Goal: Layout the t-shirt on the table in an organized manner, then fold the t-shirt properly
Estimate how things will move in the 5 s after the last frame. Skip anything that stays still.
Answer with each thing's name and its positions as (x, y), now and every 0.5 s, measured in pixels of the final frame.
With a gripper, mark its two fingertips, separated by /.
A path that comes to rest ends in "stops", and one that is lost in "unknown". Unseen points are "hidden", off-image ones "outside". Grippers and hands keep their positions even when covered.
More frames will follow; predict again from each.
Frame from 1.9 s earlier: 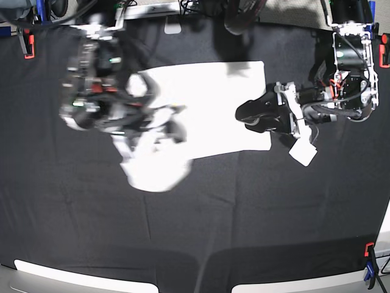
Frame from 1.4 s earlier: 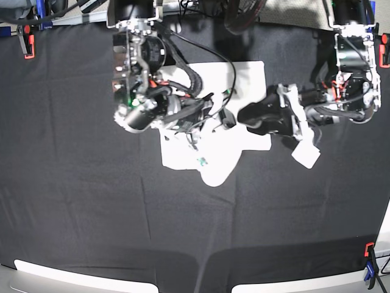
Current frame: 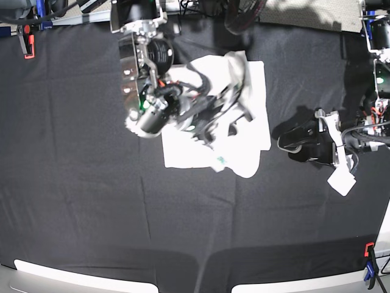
white t-shirt: (211, 114) (211, 114) (211, 114) (212, 114) (212, 114) (213, 114) (213, 114) (217, 114) (222, 115) (221, 114) (218, 114)
robot's left gripper: (290, 150)/(282, 140) (256, 152)/(249, 142) (215, 153)/(202, 144) (228, 138)/(216, 130) (267, 154)/(255, 144) (276, 166)/(263, 157) (205, 100)/(192, 90) (240, 91)/(229, 81) (295, 92)/(284, 83) (281, 85)/(270, 76) (273, 87)/(260, 78)
robot's right gripper: (253, 124)/(240, 135) (133, 161)/(115, 164) (80, 143)/(64, 143) (79, 143)/(64, 143) (80, 143)/(64, 143) (80, 143)/(64, 143) (80, 144)/(64, 144) (79, 145)/(64, 145) (79, 145)/(64, 145) (84, 148)/(69, 149) (159, 147)/(143, 153)

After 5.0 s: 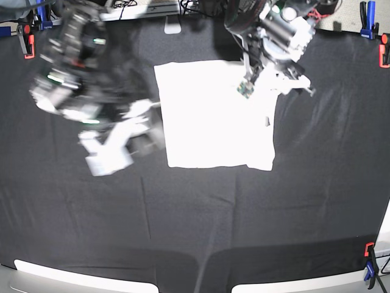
white t-shirt: (218, 114) (219, 113) (219, 112) (220, 114) (221, 111) (220, 111) (220, 111) (221, 111) (227, 112) (232, 114) (232, 117)
robot's left gripper: (273, 87)/(260, 78) (265, 68)/(253, 58) (266, 68)/(254, 59) (294, 80)/(284, 71) (319, 75)/(309, 67) (297, 97)/(283, 89) (212, 79)/(198, 69) (231, 69)/(220, 60) (278, 83)/(268, 74) (288, 105)/(278, 96) (287, 100)/(277, 91)
robot's right gripper: (159, 147)/(143, 153) (187, 108)/(175, 115) (188, 108)/(175, 115) (188, 108)/(175, 115) (190, 109)/(177, 115) (188, 140)/(174, 148) (172, 212)/(157, 217) (177, 160)/(164, 165) (178, 129)/(165, 135) (185, 94)/(172, 102) (175, 154)/(161, 159)

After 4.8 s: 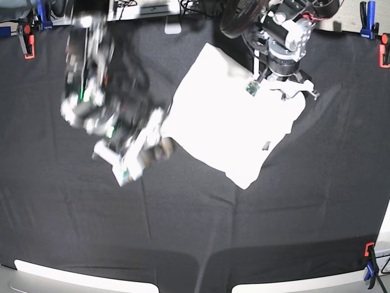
white t-shirt: (232, 117) (233, 117) (243, 107) (250, 97) (252, 94) (253, 100) stops
robot's left gripper: (288, 100)/(277, 92) (286, 108)/(275, 100) (318, 121)/(308, 113) (329, 130)/(319, 122) (321, 117)/(310, 109) (314, 126)/(304, 119) (308, 151)/(297, 144) (331, 152)/(319, 145) (347, 141)/(334, 139) (338, 51)/(325, 45) outside
robot's right gripper: (166, 155)/(151, 162) (190, 127)/(178, 133) (208, 81)/(196, 89) (253, 52)/(242, 63) (245, 89)/(233, 103) (233, 129)/(219, 142) (235, 136)/(221, 149) (213, 151)/(198, 163) (132, 121)/(116, 129) (86, 27)/(70, 33) outside

